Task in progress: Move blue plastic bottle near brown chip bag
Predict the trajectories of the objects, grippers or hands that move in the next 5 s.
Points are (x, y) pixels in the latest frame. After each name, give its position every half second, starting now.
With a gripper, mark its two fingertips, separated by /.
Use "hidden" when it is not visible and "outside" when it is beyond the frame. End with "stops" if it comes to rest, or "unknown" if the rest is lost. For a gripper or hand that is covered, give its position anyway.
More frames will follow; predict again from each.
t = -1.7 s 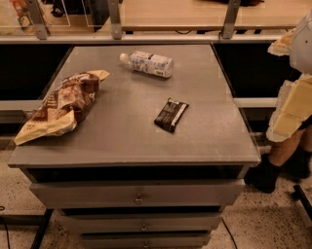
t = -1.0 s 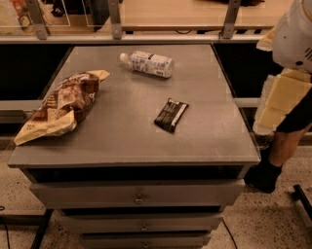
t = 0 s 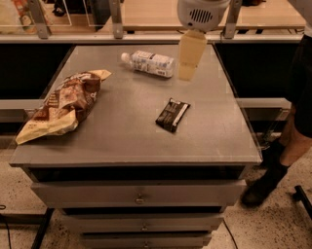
clear plastic bottle with blue and white label: (148, 64) (148, 64) (148, 64) (148, 64) (148, 64) (148, 64) (148, 64) (148, 64) (146, 66) (142, 67) (139, 64)
robot gripper with yellow fingers: (184, 79)/(191, 39) (161, 70)/(168, 39) (148, 67)/(156, 40) (139, 69)/(151, 42) (134, 72)/(147, 45) (130, 74)/(145, 48) (128, 74)/(143, 49) (126, 76)/(141, 51) (127, 77)/(139, 56) (129, 76)/(136, 60) (126, 72)/(133, 57)

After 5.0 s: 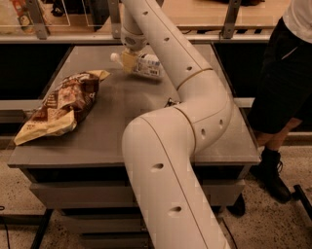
clear plastic bottle with blue and white label: (139, 64) (139, 52) (138, 42) (138, 36) (139, 32) (137, 30) (135, 29) (135, 37) (140, 47) (138, 63) (136, 78)
robot gripper with yellow fingers: (126, 72)/(133, 57) (124, 60)/(133, 44) (123, 50)/(132, 35) (122, 43)/(132, 28) (122, 37)/(133, 23) (119, 36)/(131, 22) (117, 34)/(129, 20) (115, 42)/(129, 28) (120, 52)/(137, 37) (118, 67)/(136, 53) (116, 81)/(134, 68)

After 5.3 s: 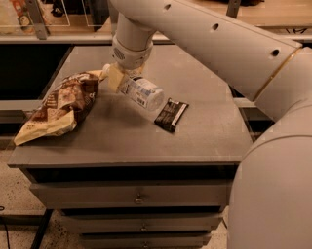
clear plastic bottle with blue and white label: (135, 88) (134, 83) (134, 81) (135, 83) (136, 85) (137, 83) (135, 82) (131, 84) (125, 86) (119, 90) (117, 97)
robot gripper with yellow fingers: (114, 91)/(134, 78) (114, 84)/(137, 74) (115, 81)/(140, 73) (118, 82)/(143, 75) (124, 81)/(149, 77) (127, 78)/(151, 76) (124, 76)/(150, 78) (120, 79)/(145, 84) (113, 81)/(139, 86) (105, 82)/(137, 86) (98, 81)/(147, 86)

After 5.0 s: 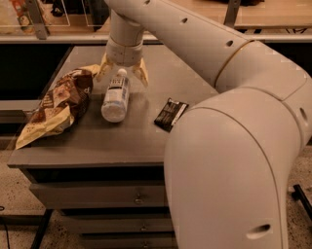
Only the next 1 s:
robot gripper with yellow fingers: (98, 81)/(147, 86) (88, 71)/(152, 80) (88, 65)/(152, 71)

